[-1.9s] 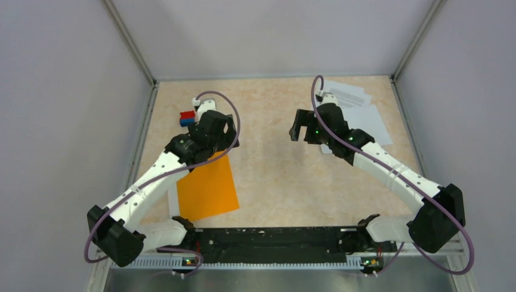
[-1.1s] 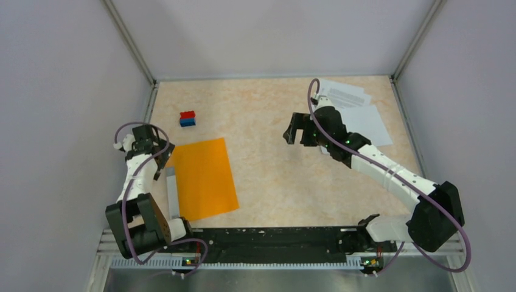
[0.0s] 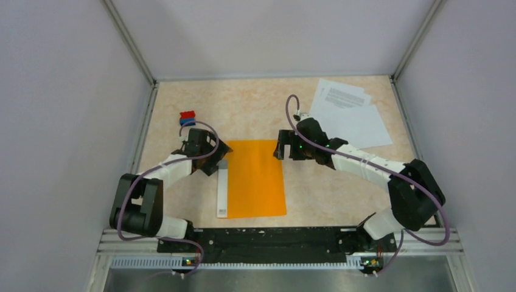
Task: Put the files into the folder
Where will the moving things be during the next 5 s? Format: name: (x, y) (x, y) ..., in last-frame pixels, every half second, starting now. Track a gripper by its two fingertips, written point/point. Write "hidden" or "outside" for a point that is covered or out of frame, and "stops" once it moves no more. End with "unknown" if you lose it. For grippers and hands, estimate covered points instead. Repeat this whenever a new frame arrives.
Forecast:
orange folder: (252, 178) (263, 179) (265, 179) (265, 174) (265, 164) (264, 162) (264, 162) (264, 161) (263, 162) (261, 164) (258, 167)
robot's left gripper: (219, 167)/(231, 150) (225, 174)/(244, 162) (226, 212)/(248, 203) (235, 224)/(256, 213) (227, 197)/(243, 182) (223, 190)/(240, 177) (227, 194)/(242, 179) (230, 189)/(243, 174) (228, 188)/(238, 171) (226, 185)/(232, 169) (230, 174)/(230, 174)
robot's right gripper: (274, 154)/(295, 154) (274, 167)/(295, 168) (279, 169)/(299, 172) (279, 175)/(300, 178) (281, 178)/(301, 180) (277, 121)/(296, 125) (265, 119)/(283, 120) (263, 122)/(280, 122) (261, 129)/(278, 129) (263, 134)/(281, 136) (270, 134)/(289, 138)

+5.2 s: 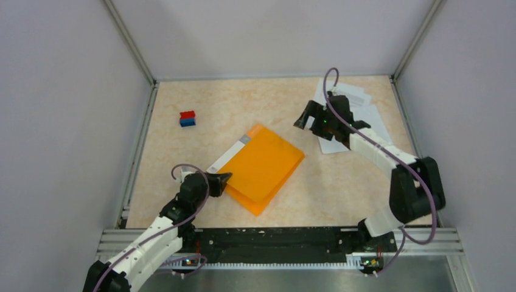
orange folder: (256, 168) (256, 168) (258, 168) (261, 166) (267, 166) (271, 169) (259, 162) stops
robot's left gripper: (231, 173)/(231, 173) (232, 171)/(232, 171) (233, 172)/(233, 172) (229, 192)/(239, 175) (203, 172)/(223, 160) (203, 163)/(223, 150) (165, 151)/(187, 135) (169, 140)/(191, 125) (205, 142)/(224, 131) (243, 159)/(258, 155) (251, 159)/(262, 156)
robot's right gripper: (294, 125)/(312, 133) (287, 160)/(300, 171) (284, 160)/(291, 168) (284, 157)/(284, 157) (278, 131)/(279, 131) (245, 129)/(259, 131) (215, 118)/(233, 121) (208, 152)/(226, 152) (248, 125)/(266, 130) (289, 150)/(305, 154) (296, 156)/(306, 158)

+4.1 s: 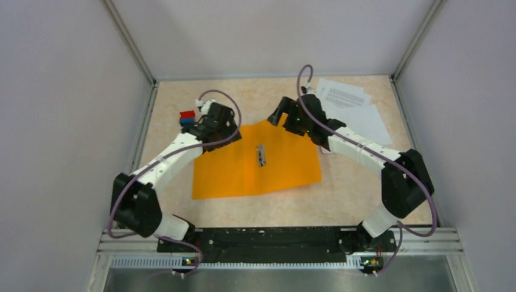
orange folder: (256, 160) (256, 160) (256, 160) (254, 160) (251, 170) stops
robot's left gripper: (218, 145)/(236, 137) (244, 159)/(259, 155) (252, 159)/(262, 157) (256, 162)/(261, 162) (249, 170)/(258, 169) (246, 149)/(256, 147) (250, 152)/(256, 151) (252, 151)/(252, 151) stops
robot's right gripper: (267, 120)/(285, 127) (291, 152)/(307, 156) (297, 157)/(306, 159) (293, 160)/(298, 161) (280, 161)/(285, 162) (277, 164)/(282, 164) (275, 165)/(280, 165) (263, 169)/(267, 168) (258, 174)/(261, 174) (258, 175)/(260, 175) (256, 172)/(258, 171)

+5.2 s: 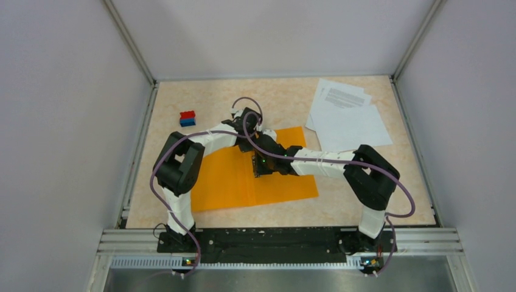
robot's right gripper: (254, 170)/(255, 170) (253, 171)/(255, 171) (253, 173)/(255, 173) (257, 172)/(258, 172) (256, 173)/(257, 173) (256, 174)/(257, 173) (258, 174)/(258, 174) (263, 173)/(264, 173) (275, 173)/(275, 173) stops

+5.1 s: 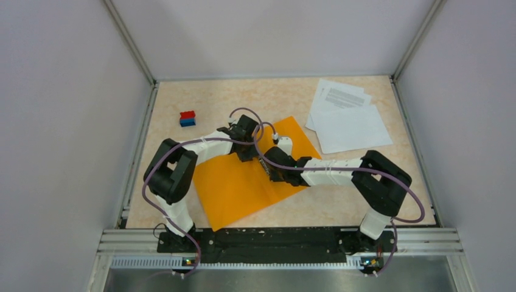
robot's left gripper: (252, 159)/(257, 157) (256, 158)/(258, 157) (257, 157)/(258, 156) (257, 157)/(258, 156) (257, 157)/(258, 156) (257, 156)/(258, 155) (257, 153)/(257, 153) (257, 153)/(257, 153) (258, 158)/(258, 158) (245, 148)/(250, 147) (241, 178)/(241, 178)
robot's right gripper: (272, 173)/(273, 173) (269, 169)/(271, 169) (268, 174)/(269, 174) (267, 168)/(270, 168) (268, 169)/(271, 169) (269, 169)/(269, 169) (269, 167)/(269, 167) (285, 166)/(286, 166) (278, 159)/(280, 159) (284, 164)/(286, 165) (275, 147)/(276, 147)

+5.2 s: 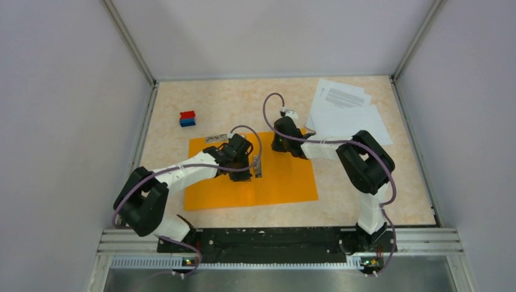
robot's left gripper: (249, 179)/(249, 179) (255, 157)/(255, 157) (254, 150)/(255, 150) (277, 119)/(293, 113) (295, 116)/(308, 110) (300, 122)/(311, 114) (301, 125)/(312, 116) (302, 127)/(313, 117) (306, 127)/(314, 119) (307, 126)/(310, 123) (307, 127)/(307, 127)
robot's right gripper: (273, 145)/(274, 145) (276, 147)/(278, 147) (289, 132)/(297, 133) (347, 136)/(362, 153) (361, 138)/(372, 158) (362, 118)/(374, 136) (345, 106)/(359, 120) (341, 105)/(355, 118) (338, 106)/(352, 118) (334, 108)/(347, 120) (334, 116)/(349, 130)

